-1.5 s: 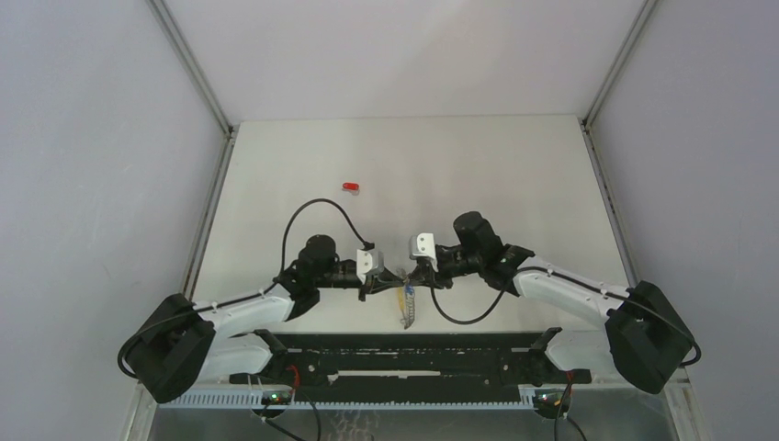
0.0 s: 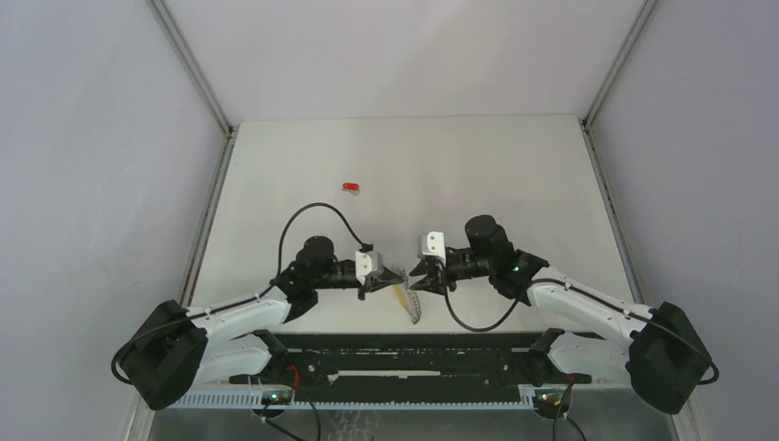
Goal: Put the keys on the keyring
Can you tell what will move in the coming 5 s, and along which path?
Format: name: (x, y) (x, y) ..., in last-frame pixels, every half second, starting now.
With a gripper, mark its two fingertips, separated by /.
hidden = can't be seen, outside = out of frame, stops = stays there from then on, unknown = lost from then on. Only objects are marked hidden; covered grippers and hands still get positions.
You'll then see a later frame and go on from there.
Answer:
metal keyring with yellow band and small rings: (408, 297) (406, 294) (405, 290) (408, 285) (413, 277) stops
robot's left gripper: (404, 280)/(404, 280) (406, 274)/(406, 274) (406, 274)/(406, 274) (395, 250)/(399, 267) (358, 203)/(373, 215) (345, 180)/(360, 182) (348, 191)/(358, 190) (354, 182)/(363, 181) (355, 187)/(359, 186) (359, 188)/(359, 188) (357, 199)/(357, 199)
robot's right gripper: (410, 285)/(410, 274) (407, 278)/(406, 271) (407, 275)/(407, 273) (410, 270)/(410, 269) (415, 262)/(415, 261) stops

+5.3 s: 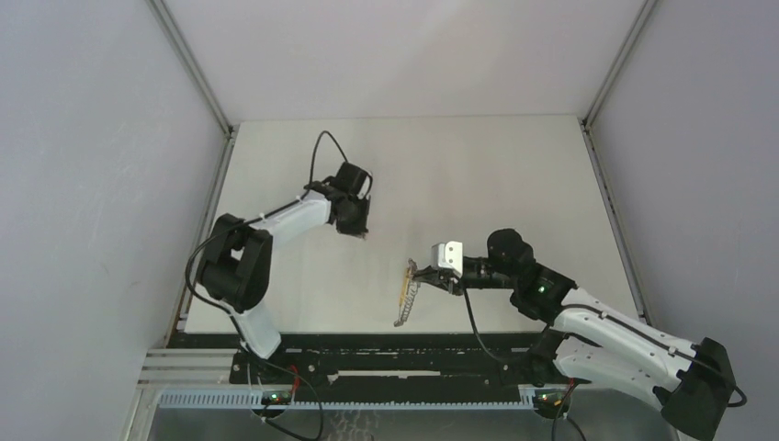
metal keyring with yellow band and small rings: (407, 291) (420, 304) (420, 301) (421, 300) (421, 298) (419, 299) (421, 299) (420, 299) (418, 298) (415, 292) (409, 283)
key with red tag: (360, 233) (363, 265) (366, 262) (368, 259) (370, 256) (370, 256) hidden hidden hidden (368, 250) hidden
robot's left gripper: (362, 235)/(362, 235) (364, 271)/(364, 271) (364, 262)/(371, 265) (358, 265)/(367, 268) (365, 263)/(372, 264) (362, 265)/(369, 265) (365, 267)/(369, 267) (366, 267)/(368, 267) (367, 267)/(367, 267) (368, 247)/(368, 247) (366, 254)/(366, 254)
robot's right gripper: (412, 277)/(412, 276) (421, 294)/(421, 294) (421, 289)/(421, 288) (421, 286)/(421, 285) (422, 285)/(422, 284) (422, 285)/(422, 284) (423, 285)/(423, 285) (423, 285)/(423, 285) (423, 285)/(423, 285) (422, 279)/(422, 279) (411, 268)/(411, 267)

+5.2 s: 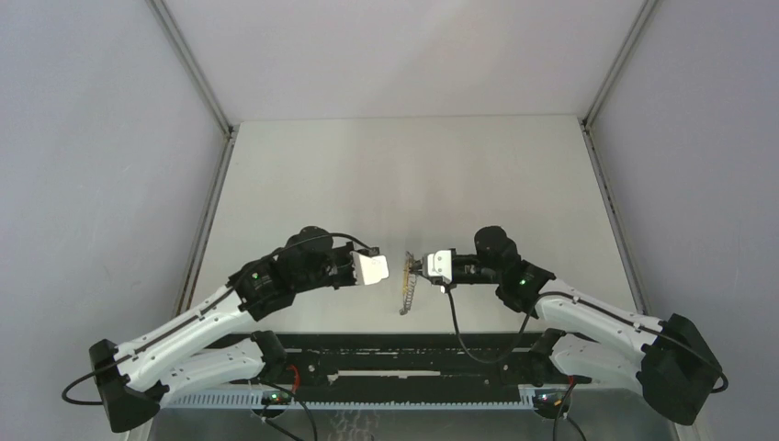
metal keyring with yellow band and small rings: (409, 281) (403, 289) (401, 293) stops
robot's left gripper: (369, 260)/(369, 260) (379, 272)/(379, 272) (383, 278)/(383, 278) stops
robot's right gripper: (409, 270)/(409, 269) (402, 275)/(402, 274) (398, 279)/(398, 278) stops

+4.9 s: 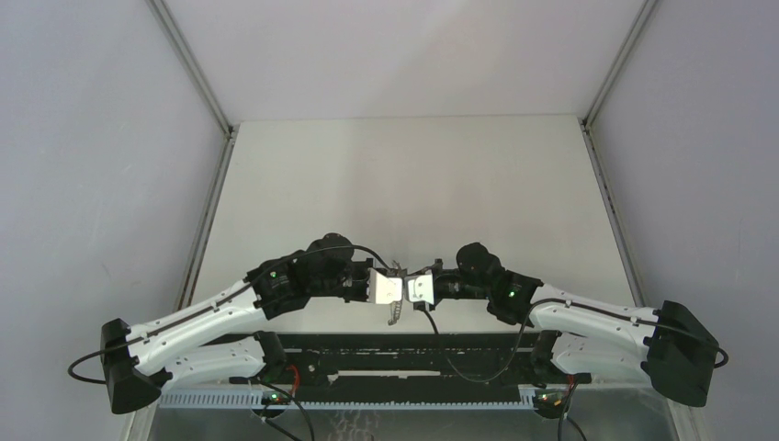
metal keyring with yellow band and small rings: (397, 292) (396, 292) (396, 292) (395, 292) (394, 293) (394, 296) (394, 298) (399, 292) (402, 293) (404, 291) (415, 283)
robot's left gripper: (385, 281)/(385, 281) (385, 281)/(385, 281) (386, 282)/(386, 282) (385, 282)/(385, 282) (386, 285)/(386, 285) (385, 287)/(385, 287) (387, 290)/(387, 290) (388, 283)/(388, 283) (388, 282)/(388, 282) (388, 282)/(388, 282) (399, 272)/(399, 272)
robot's right gripper: (397, 280)/(397, 279) (397, 279)/(397, 279) (397, 279)/(397, 279) (396, 280)/(396, 279) (394, 282)/(394, 281) (393, 283)/(393, 283) (392, 289)/(392, 289) (394, 285)/(394, 284) (399, 278)/(399, 278) (400, 276)/(400, 275) (414, 265)/(415, 265)

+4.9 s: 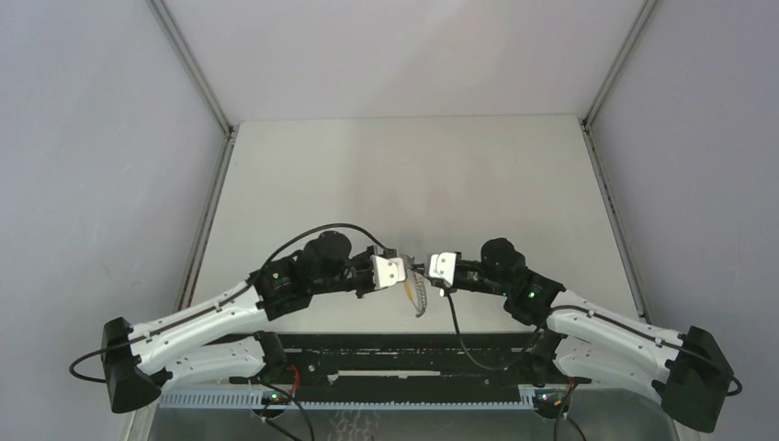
metal keyring with yellow band and small rings: (414, 285) (427, 271) (451, 256) (456, 255) (456, 255) (441, 261) (418, 272) (409, 279) stops
key with red tag: hidden (396, 287) (413, 283) (423, 270) (425, 266) (422, 264) (416, 269) hidden hidden hidden hidden
robot's left gripper: (398, 273)/(398, 273) (394, 285)/(394, 285) (405, 289)/(405, 289) (416, 269)/(416, 269) (420, 261)/(424, 265) (387, 236)/(399, 247) (394, 239)/(401, 257) (404, 259)/(406, 268) (406, 263)/(407, 268) stops
robot's right gripper: (411, 266)/(411, 266) (432, 256)/(433, 255) (455, 246)/(455, 246) (467, 240)/(468, 240) (467, 240)/(468, 240) (450, 245)/(450, 245) (425, 256)/(425, 255) (413, 262)/(414, 261) (408, 264)/(408, 263) stops

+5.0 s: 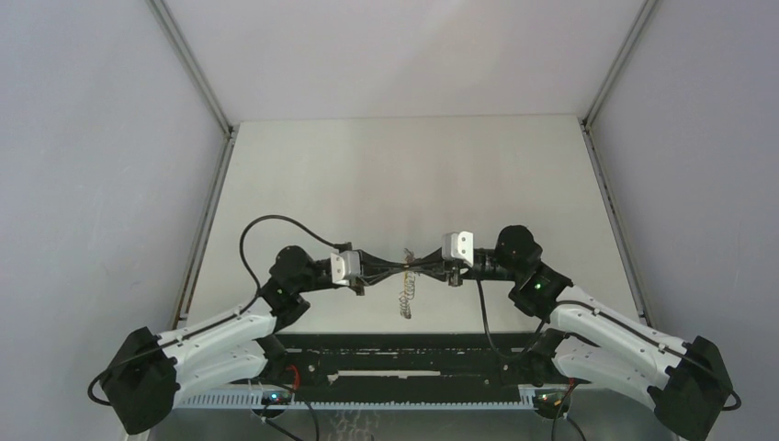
metal keyring with yellow band and small rings: (408, 283) (399, 280) (399, 283) (396, 288) (396, 289) (398, 288) (399, 286) (400, 285) (399, 289) (398, 288) (388, 278)
robot's left gripper: (406, 266)/(406, 266) (397, 266)/(397, 266) (396, 269)/(396, 269) (394, 274)/(394, 274) (395, 275)/(395, 275) (393, 262)/(395, 273) (395, 262)/(396, 268) (398, 266)/(399, 270) (399, 271)/(399, 272) (398, 272)/(398, 272) (387, 268)/(387, 268)
robot's right gripper: (407, 265)/(407, 264) (414, 270)/(414, 260) (408, 274)/(408, 266) (401, 276)/(401, 268) (397, 274)/(397, 273) (402, 268)/(402, 267) (402, 266)/(402, 265) (401, 267)/(401, 266) (399, 273)/(399, 272) (402, 274)/(402, 269) (421, 256)/(426, 247)

